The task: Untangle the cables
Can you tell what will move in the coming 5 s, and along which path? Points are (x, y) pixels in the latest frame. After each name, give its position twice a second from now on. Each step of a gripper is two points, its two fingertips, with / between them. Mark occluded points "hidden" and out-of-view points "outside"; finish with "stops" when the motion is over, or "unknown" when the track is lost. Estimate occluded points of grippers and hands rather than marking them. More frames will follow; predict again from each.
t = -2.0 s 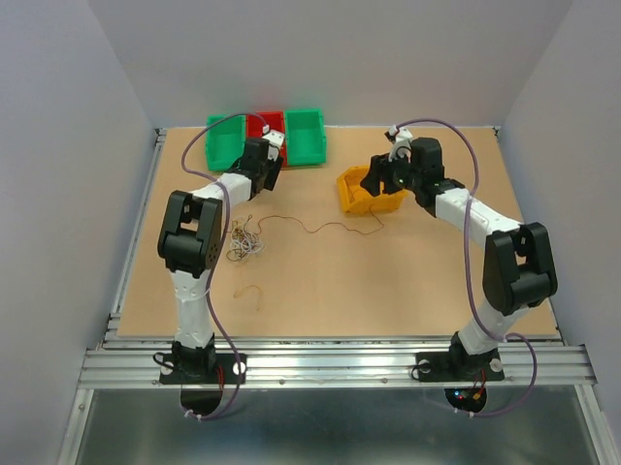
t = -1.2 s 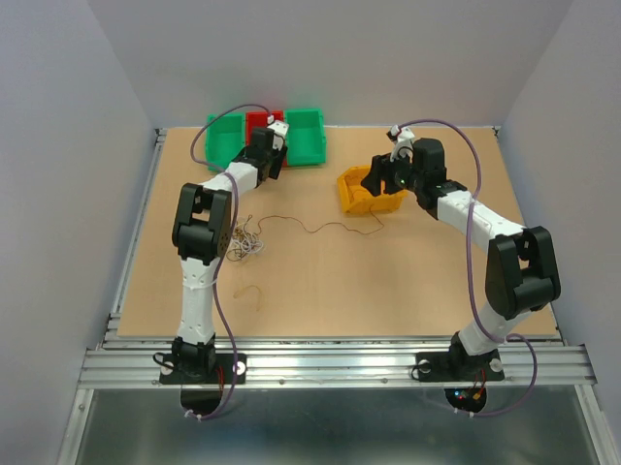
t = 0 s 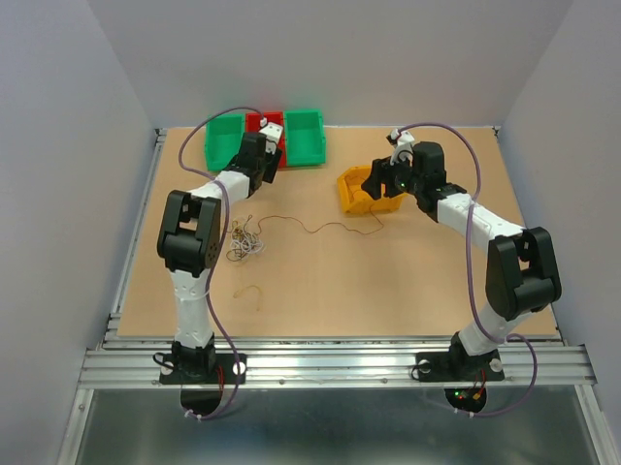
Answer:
brown cable: (316, 225) (316, 225) (316, 225) (316, 225) (316, 225) (316, 225) (316, 225) (316, 225) (316, 225) (310, 228) (304, 231)
white cable: (247, 244) (247, 244) (247, 244) (247, 244) (247, 244) (247, 244) (247, 244) (247, 244) (247, 244) (247, 244) (269, 253)
tangled cable bundle: (244, 241) (244, 241) (244, 241) (244, 241) (244, 241) (244, 241) (244, 241) (244, 241) (244, 241) (244, 241) (268, 252)
yellow cable: hidden hidden (273, 151) (273, 146) (271, 143) (266, 143) (260, 143) stops
robot's left gripper: (248, 163)/(267, 170) (252, 163)/(266, 168) (256, 166)/(257, 167) (260, 146)/(260, 146) (257, 130)/(257, 130) (245, 145)/(265, 153) (239, 137)/(266, 149) (233, 173)/(261, 186) (233, 173)/(261, 184) (244, 178)/(271, 192) (264, 186)/(286, 211)
robot's right gripper: (360, 186)/(377, 180) (360, 186)/(377, 179) (360, 186)/(377, 179) (360, 186)/(377, 179) (360, 186)/(377, 179) (359, 190)/(376, 183) (333, 227)/(346, 213) (307, 233)/(318, 221) (297, 234)/(308, 222) (297, 233)/(297, 233) (300, 219)/(300, 219)

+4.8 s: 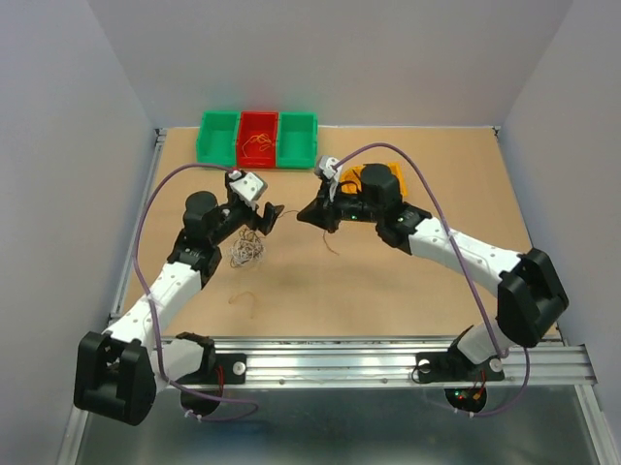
brown cable: (295, 228) (316, 235) (310, 230) (306, 230) (302, 226) (300, 209) (305, 193) (305, 191) (305, 195) (300, 203) (302, 202)
white cable: (248, 249) (300, 260) (291, 258) stops
tangled cable bundle: (246, 248) (300, 258) (293, 254) stops
robot's left gripper: (260, 185)/(283, 205) (266, 189)/(287, 218) (296, 207)/(307, 240) (303, 197)/(319, 226) (308, 207)/(310, 209) (310, 200)/(310, 200) (316, 161)/(316, 161) (314, 179)/(314, 179) (315, 185)/(315, 185) (291, 176)/(295, 178) (285, 176)/(294, 181)
robot's right gripper: (296, 218)/(296, 218) (301, 216)/(301, 216) (298, 208)/(298, 208) (291, 203)/(291, 203) (296, 201)/(296, 201) (317, 197)/(331, 175) (304, 223)/(323, 198) (292, 213)/(311, 189) (298, 199)/(299, 198) (300, 199)/(300, 199) (305, 199)/(305, 199)

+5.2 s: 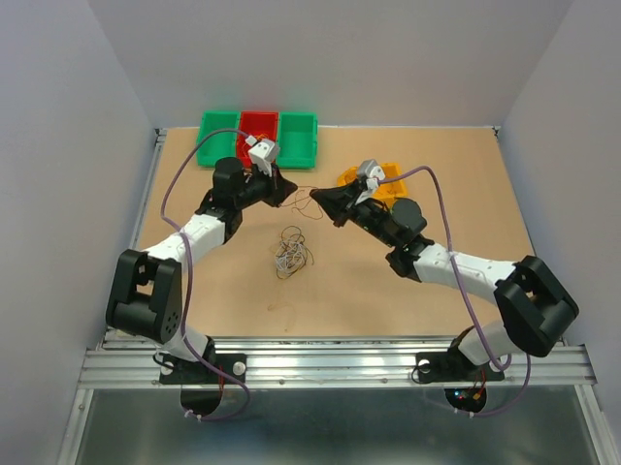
brown cable: (304, 201) (314, 181) (330, 173) (326, 189) (323, 196) (319, 197) (333, 202) (344, 203) (346, 192) (336, 184) (324, 191)
robot's left gripper: (297, 186)/(297, 186) (301, 188)/(301, 188) (283, 170)/(283, 171) (270, 159)/(293, 171) (280, 169)/(297, 178) (291, 172)/(291, 172) (321, 193)/(321, 193) (329, 199)/(329, 199) (318, 184)/(333, 195) (282, 162)/(300, 172) (290, 172)/(306, 182)
robot's right gripper: (311, 190)/(311, 190) (325, 174)/(325, 174) (347, 172)/(347, 172) (334, 191)/(334, 191) (328, 202)/(328, 202) (327, 200)/(327, 200) (345, 209)/(345, 209) (361, 192)/(361, 192) (366, 174)/(366, 174) (353, 177)/(353, 177) (331, 185)/(331, 185)

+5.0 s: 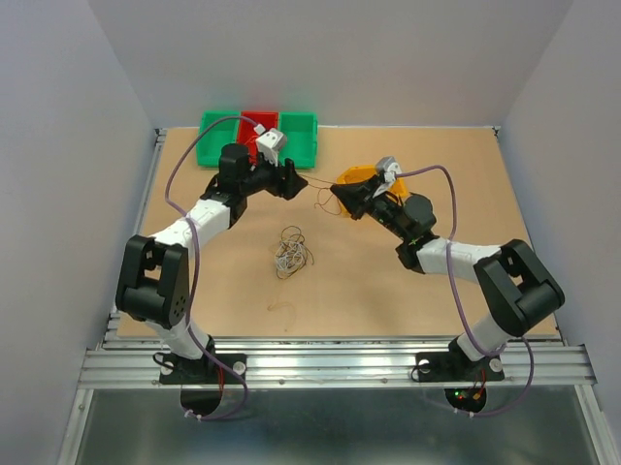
brown cable: (324, 191) (318, 190) (331, 178) (355, 169) (358, 186) (365, 187) (365, 186) (368, 184) stops
robot's left gripper: (290, 172)/(306, 182) (292, 181)/(304, 186) (267, 164)/(284, 170) (262, 158)/(280, 163) (269, 160)/(287, 167) (276, 164)/(294, 172) (277, 166)/(295, 174) (278, 168)/(296, 177) (279, 171)/(297, 180) (277, 172)/(297, 182) (259, 173)/(284, 187)
robot's right gripper: (331, 185)/(331, 185) (332, 185)/(332, 185) (347, 172)/(347, 172) (368, 161)/(368, 161) (374, 184)/(374, 184) (382, 179)/(382, 179) (372, 179)/(372, 179) (379, 186)/(379, 186) (382, 172)/(391, 171) (372, 185)/(391, 183) (312, 241)/(322, 225)

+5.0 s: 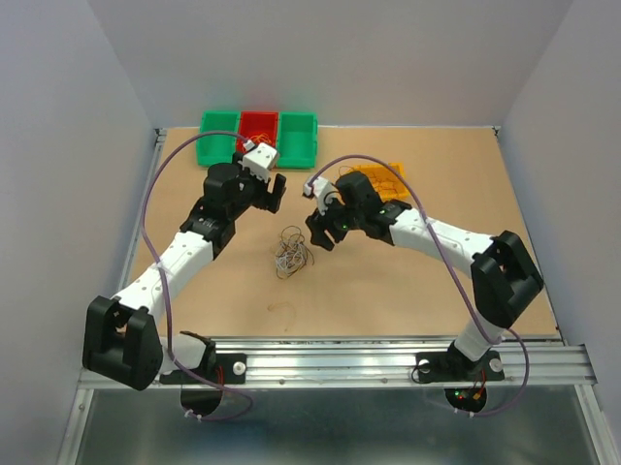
white cable: (290, 258) (289, 258) (293, 260) (301, 232) (300, 238) (294, 241) (287, 222) (260, 131) (252, 160) (249, 141) (247, 123)
tangled cable bundle: (293, 254) (292, 254) (296, 254) (306, 231) (302, 238) (295, 243) (292, 233) (272, 179) (256, 201) (262, 214) (267, 228)
robot's left gripper: (259, 173)/(284, 187) (257, 176)/(282, 190) (264, 178)/(287, 193) (269, 183)/(286, 203) (279, 192)/(291, 218) (297, 210)/(297, 210) (295, 192)/(295, 192) (250, 56)/(250, 56) (257, 106)/(257, 106) (300, 165)/(300, 165) (283, 122)/(283, 122)
robot's right gripper: (312, 241)/(322, 225) (299, 253)/(304, 242) (298, 237)/(298, 237) (308, 207)/(308, 207) (303, 212)/(303, 212) (296, 219)/(296, 219) (291, 220)/(295, 214) (283, 233)/(285, 229) (292, 237)/(307, 207) (291, 240)/(306, 211) (290, 220)/(292, 217)

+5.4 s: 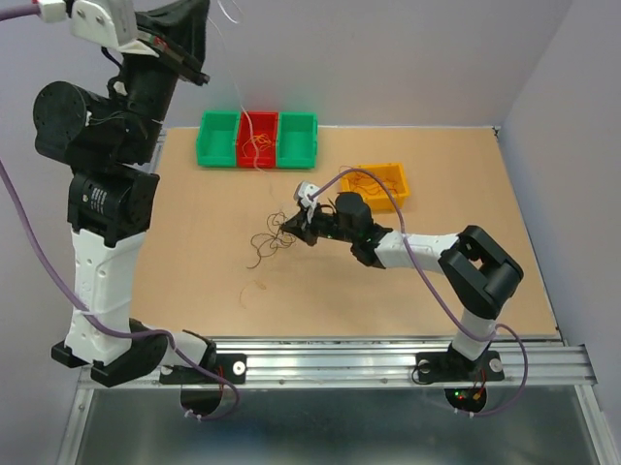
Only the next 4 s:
white cable: (244, 108) (235, 126) (209, 129) (194, 111) (210, 92) (205, 101) (212, 140) hidden hidden
tangled cable bundle: (272, 239) (274, 246) (275, 251) (266, 248) (268, 249) (271, 253) (289, 265) (305, 269) (310, 271)
robot's left gripper: outside outside outside (143, 3)/(143, 3) (177, 19)/(177, 19) outside outside (182, 36)/(182, 36) (204, 72)/(204, 72)
robot's right gripper: (280, 229)/(280, 228) (289, 249)/(289, 248) (296, 265)/(296, 265) (297, 284)/(304, 255) (256, 227)/(274, 199) (256, 221)/(256, 221) (280, 238)/(280, 238) (301, 241)/(301, 241) (303, 245)/(303, 245)

